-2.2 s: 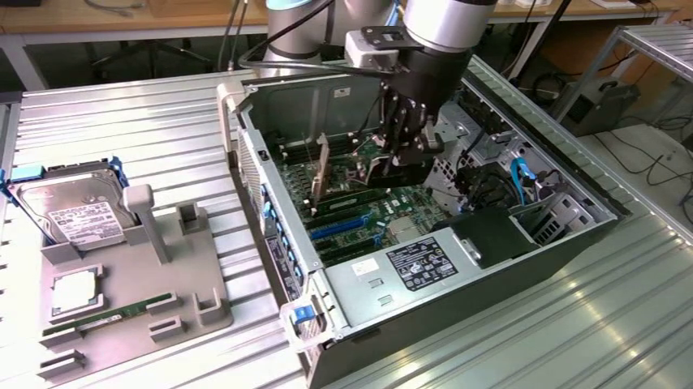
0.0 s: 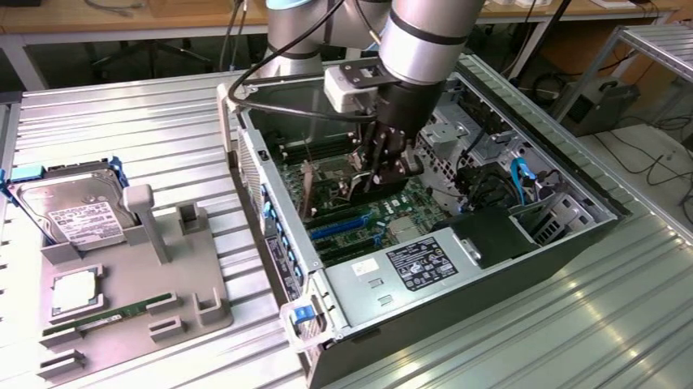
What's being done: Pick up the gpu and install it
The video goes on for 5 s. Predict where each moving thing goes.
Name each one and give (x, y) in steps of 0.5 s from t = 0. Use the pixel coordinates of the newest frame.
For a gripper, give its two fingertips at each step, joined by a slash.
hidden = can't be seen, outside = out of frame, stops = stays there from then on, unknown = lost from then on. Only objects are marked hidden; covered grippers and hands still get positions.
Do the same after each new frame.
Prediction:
graphics card with black heatsink: (361, 190) (354, 194) (348, 199) (347, 201) (346, 203) (345, 205) (343, 207) (342, 210) stops
gripper: (367, 179)/(372, 188) (364, 184)/(369, 193) (356, 190)/(361, 199) (353, 193)/(358, 202) (353, 193)/(358, 202) (353, 194)/(358, 203) (352, 196)/(357, 205) (350, 200)/(355, 209) (349, 203)/(354, 212) stops

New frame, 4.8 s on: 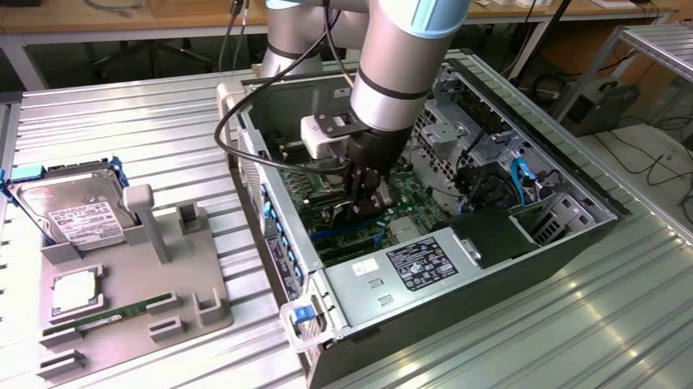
gripper: (348, 206)/(353, 215) (347, 207)/(352, 216) (346, 208)/(351, 217) (345, 210)/(350, 218) (345, 210)/(350, 219) (345, 210)/(350, 219) (345, 201)/(354, 217) (347, 192)/(356, 208) (347, 198)/(348, 200) (341, 198)/(342, 199) (341, 203)/(341, 203)

